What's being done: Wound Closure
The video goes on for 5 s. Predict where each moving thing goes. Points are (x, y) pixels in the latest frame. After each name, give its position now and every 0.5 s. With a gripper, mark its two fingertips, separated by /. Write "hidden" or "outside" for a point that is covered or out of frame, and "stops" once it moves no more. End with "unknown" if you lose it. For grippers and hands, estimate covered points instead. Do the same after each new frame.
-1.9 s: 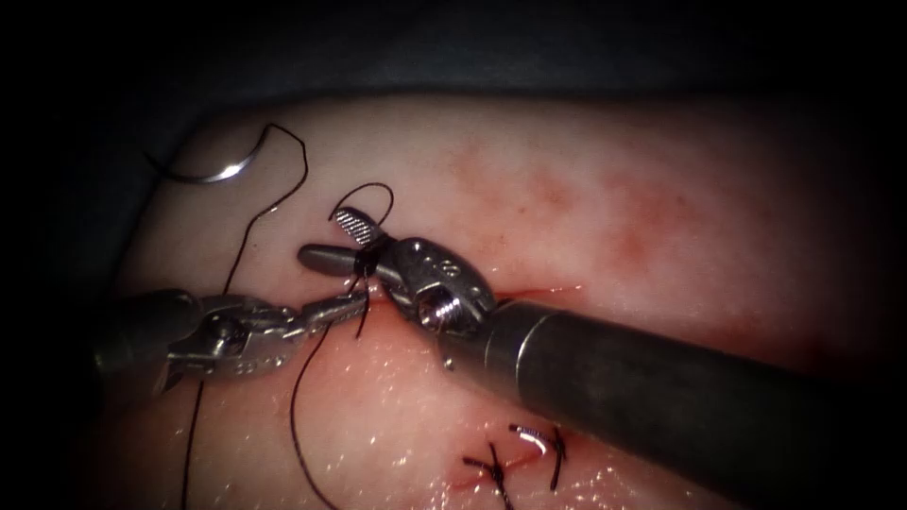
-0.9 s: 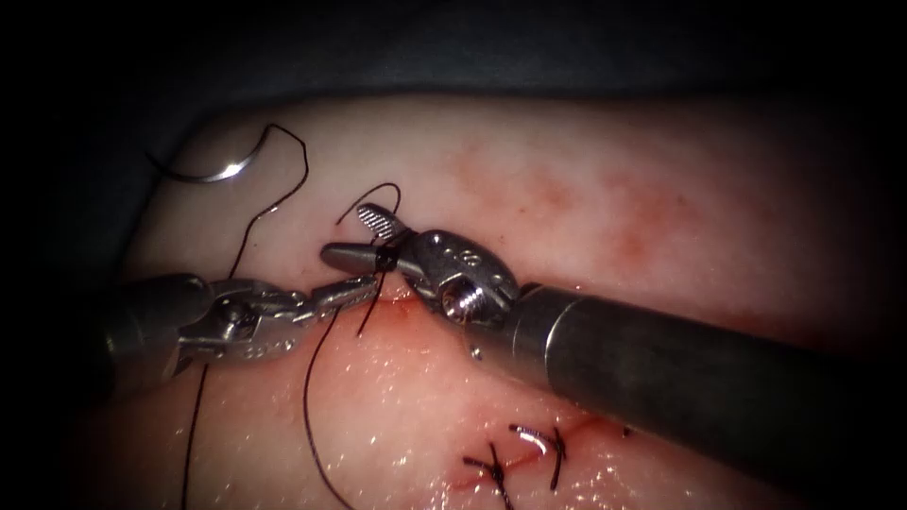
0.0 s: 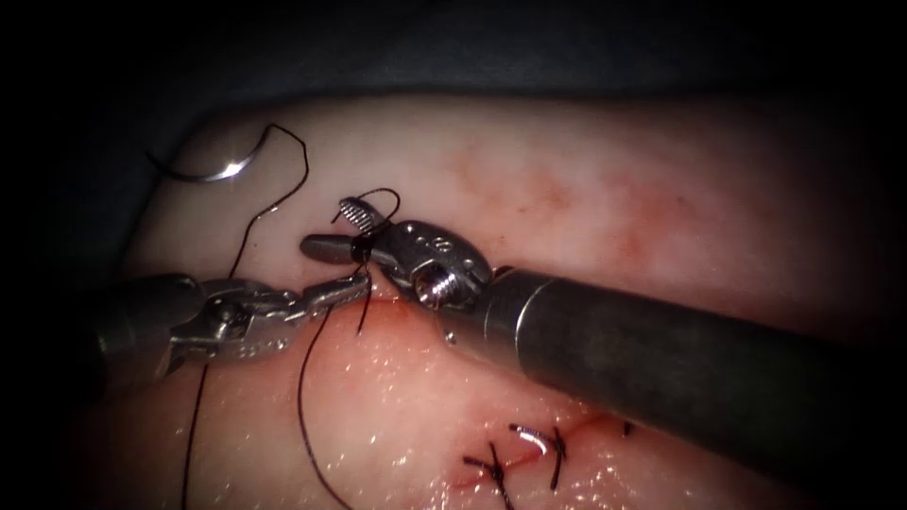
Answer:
black suture thread: (282, 305) (282, 305) (281, 305) (281, 306) (281, 308) (284, 305) (289, 299) (292, 289) (293, 280) stops
left gripper: (364, 276)/(367, 286) (367, 276)/(370, 286) (363, 280)/(366, 290) (359, 292)/(362, 302) (356, 303)/(359, 313) (342, 248)/(345, 259) (323, 149)/(326, 161) (318, 94)/(321, 108) (317, 56)/(320, 71) (316, 38)/(319, 52) (313, 24)/(316, 36)
right gripper: (343, 201)/(302, 245) (346, 187)/(309, 245) (336, 186)/(298, 244) (351, 194)/(326, 231) (367, 202)/(354, 219) (371, 230)/(364, 239) (369, 272)/(362, 282) (367, 309)/(360, 319) (366, 348)/(359, 358) (365, 398)/(358, 409) (351, 431)/(344, 441)

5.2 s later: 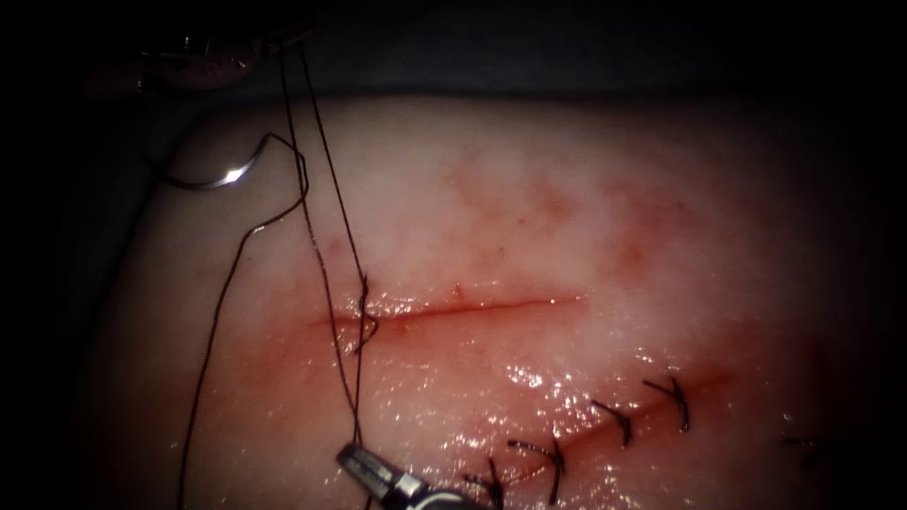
black suture thread: (288, 278) (284, 274) (276, 273) (269, 279) stops
left gripper: (310, 23)/(313, 35) (304, 20)/(307, 32) (296, 30)/(299, 42) (271, 58)/(274, 71) (271, 68)/(274, 84) (267, 78)/(271, 92) (261, 79)/(265, 93) (281, 48)/(285, 62) (295, 33)/(299, 47) (292, 30)/(296, 44) (290, 27)/(293, 40)
right gripper: (349, 448)/(340, 458) outside outside (361, 363)/(367, 438) (323, 361)/(349, 417) (319, 356)/(342, 400) (343, 373)/(343, 381) (346, 384)/(346, 394) (330, 412)/(330, 422) (326, 414)/(325, 424) (322, 416)/(320, 426)

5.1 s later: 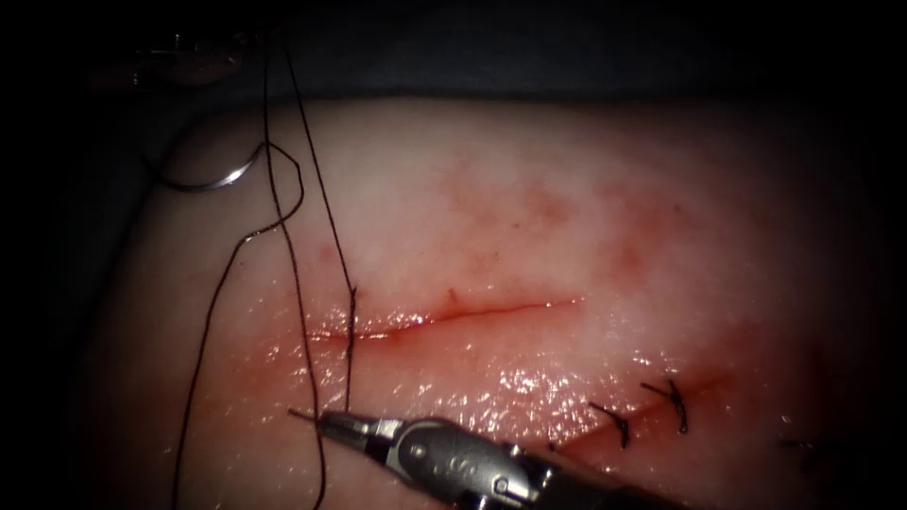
curved suture needle: (204, 187) (209, 182) (214, 174) stops
black suture thread: (268, 280) (263, 296) (262, 312) (266, 328) (266, 335) (268, 333) (267, 330) (265, 330) (265, 334) (266, 338) (265, 341)
left gripper: (289, 27)/(292, 40) (279, 94)/(281, 108) (276, 208)/(276, 221) (279, 307)/(278, 321) (277, 356)/(275, 370) (286, 354)/(285, 368) (285, 317)/(284, 331) (289, 269)/(287, 282) (293, 254)/(291, 267) (293, 262)/(291, 275) (290, 271)/(288, 284)
right gripper: (322, 417)/(319, 426) (325, 438)/(325, 469) (364, 367)/(368, 448) (318, 299)/(320, 342) (273, 260)/(273, 270) (243, 236)/(245, 246) (250, 246)/(255, 258) (291, 311)/(298, 321) (309, 363)/(344, 389) (308, 384)/(369, 425) (322, 409)/(363, 435)

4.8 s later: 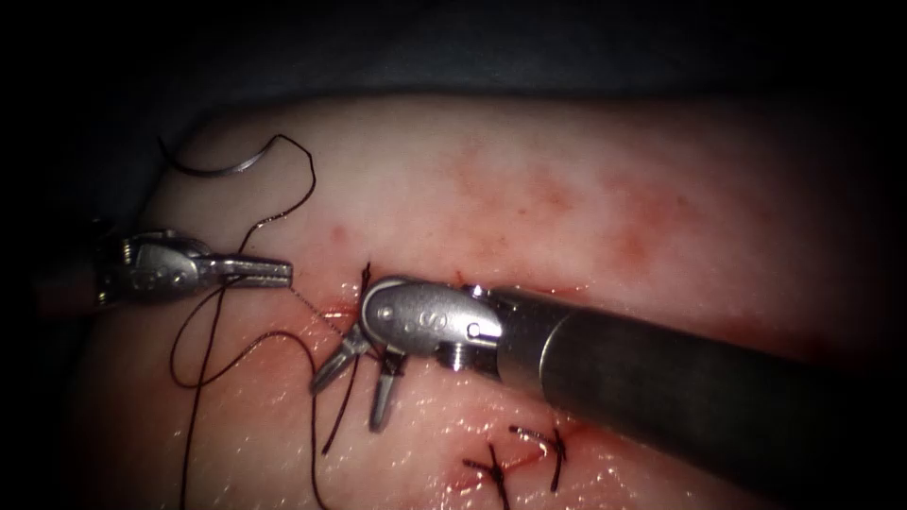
black suture thread: (266, 340) (264, 343) (266, 341) (265, 347) (265, 363) (265, 371) (268, 367) (272, 359) (270, 359) (262, 358) (265, 337)
left gripper: (292, 269)/(291, 282) (286, 273)/(285, 288) (289, 337)/(286, 350) (313, 426)/(310, 439) outside outside outside outside (273, 465)/(268, 470) (276, 306)/(273, 321) (288, 229)/(286, 246)
right gripper: (315, 390)/(377, 429) (333, 438)/(343, 443) (342, 385)/(351, 392) (351, 315)/(361, 320) (365, 271)/(375, 278) (367, 253)/(377, 260) (361, 236)/(380, 255) (354, 209)/(387, 248) (369, 168)/(411, 224) (441, 124)/(470, 193) (421, 194)/(432, 231)

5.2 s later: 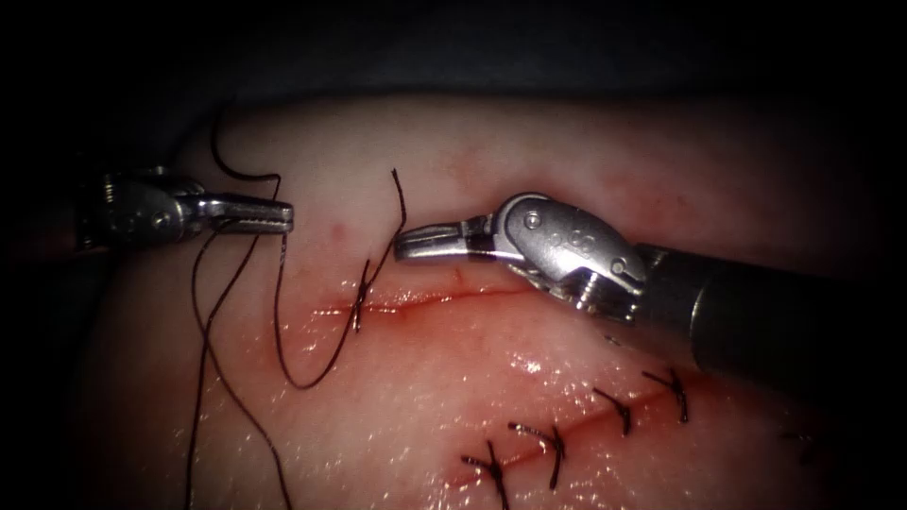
black suture thread: (266, 329) (268, 323) (269, 318) (268, 316) (268, 326) (279, 326) (288, 323) (290, 323) (289, 326) (283, 312) (277, 299)
left gripper: (293, 210)/(292, 227) (306, 199)/(304, 216) (319, 189)/(316, 206) (323, 213)/(319, 228) (339, 260)/(335, 275) (376, 261)/(372, 277) (402, 248)/(400, 263) (417, 254)/(415, 269) (428, 273)/(425, 289) (390, 204)/(388, 219) (351, 134)/(351, 149)
right gripper: (395, 244)/(397, 255) (335, 255)/(338, 266) (276, 266)/(278, 277) (290, 246)/(290, 258) (308, 240)/(304, 252) (375, 205)/(353, 234) (427, 200)/(402, 228) (430, 205)/(410, 224) (414, 198)/(395, 214) (393, 220)/(379, 233) (371, 242)/(362, 253)

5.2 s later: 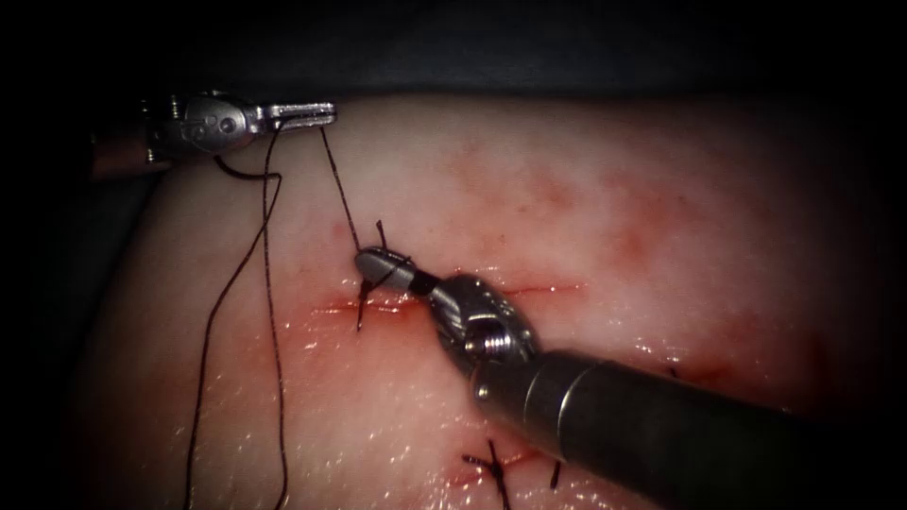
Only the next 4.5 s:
black suture thread: (275, 293) (278, 269) (282, 264) (281, 278) (265, 295) (252, 312) (245, 327) (238, 341) (235, 350) (234, 354)
left gripper: (336, 106)/(336, 120) (335, 31)/(336, 44) (343, 18)/(344, 33) (317, 40)/(320, 52) (251, 117)/(253, 131) (205, 177)/(206, 193) (189, 211)/(190, 228) (174, 245)/(174, 263) (172, 274)/(171, 293) (179, 295)/(177, 315)
right gripper: (363, 251)/(356, 261) (350, 288)/(344, 299) (337, 327)/(333, 339) (333, 357)/(330, 368) (376, 307)/(370, 344) (390, 273)/(382, 328) (361, 261)/(354, 323) (331, 249)/(325, 318) (305, 247)/(299, 319) (286, 251)/(281, 323)

